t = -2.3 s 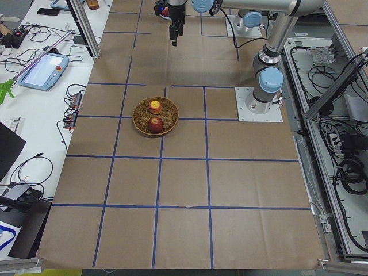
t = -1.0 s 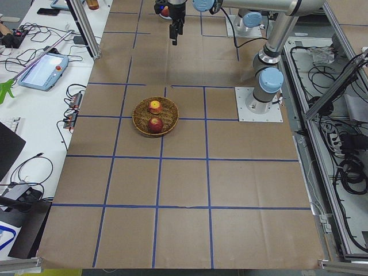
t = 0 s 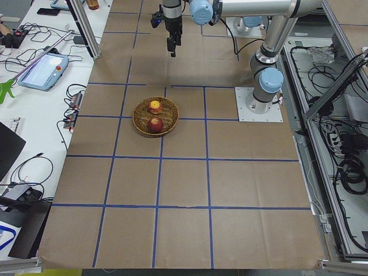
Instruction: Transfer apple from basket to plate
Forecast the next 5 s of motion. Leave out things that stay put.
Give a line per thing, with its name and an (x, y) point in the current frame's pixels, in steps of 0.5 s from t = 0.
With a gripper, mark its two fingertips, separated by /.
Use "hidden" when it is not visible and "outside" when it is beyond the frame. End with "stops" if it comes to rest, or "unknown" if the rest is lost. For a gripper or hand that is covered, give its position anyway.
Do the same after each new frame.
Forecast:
red-yellow apple: (155, 107) (155, 107) (155, 107) (155, 107) (155, 103) (158, 86) (160, 69) (162, 58) (163, 57) stops
right gripper: (173, 56)/(173, 49) (163, 83)/(164, 76) (156, 104)/(157, 96) (155, 109)/(157, 101) (155, 108)/(157, 100) (159, 90)/(159, 83) (162, 73)/(160, 66) (165, 61)/(162, 55) (165, 60)/(162, 54) (166, 59)/(163, 53) (166, 52)/(164, 46)

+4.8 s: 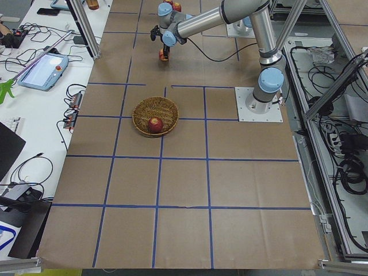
right gripper: (166, 59)/(163, 53) (166, 45)/(164, 39) (168, 35)/(167, 28) (175, 34)/(174, 28) (173, 36)/(172, 30) (172, 39)/(171, 32) stops

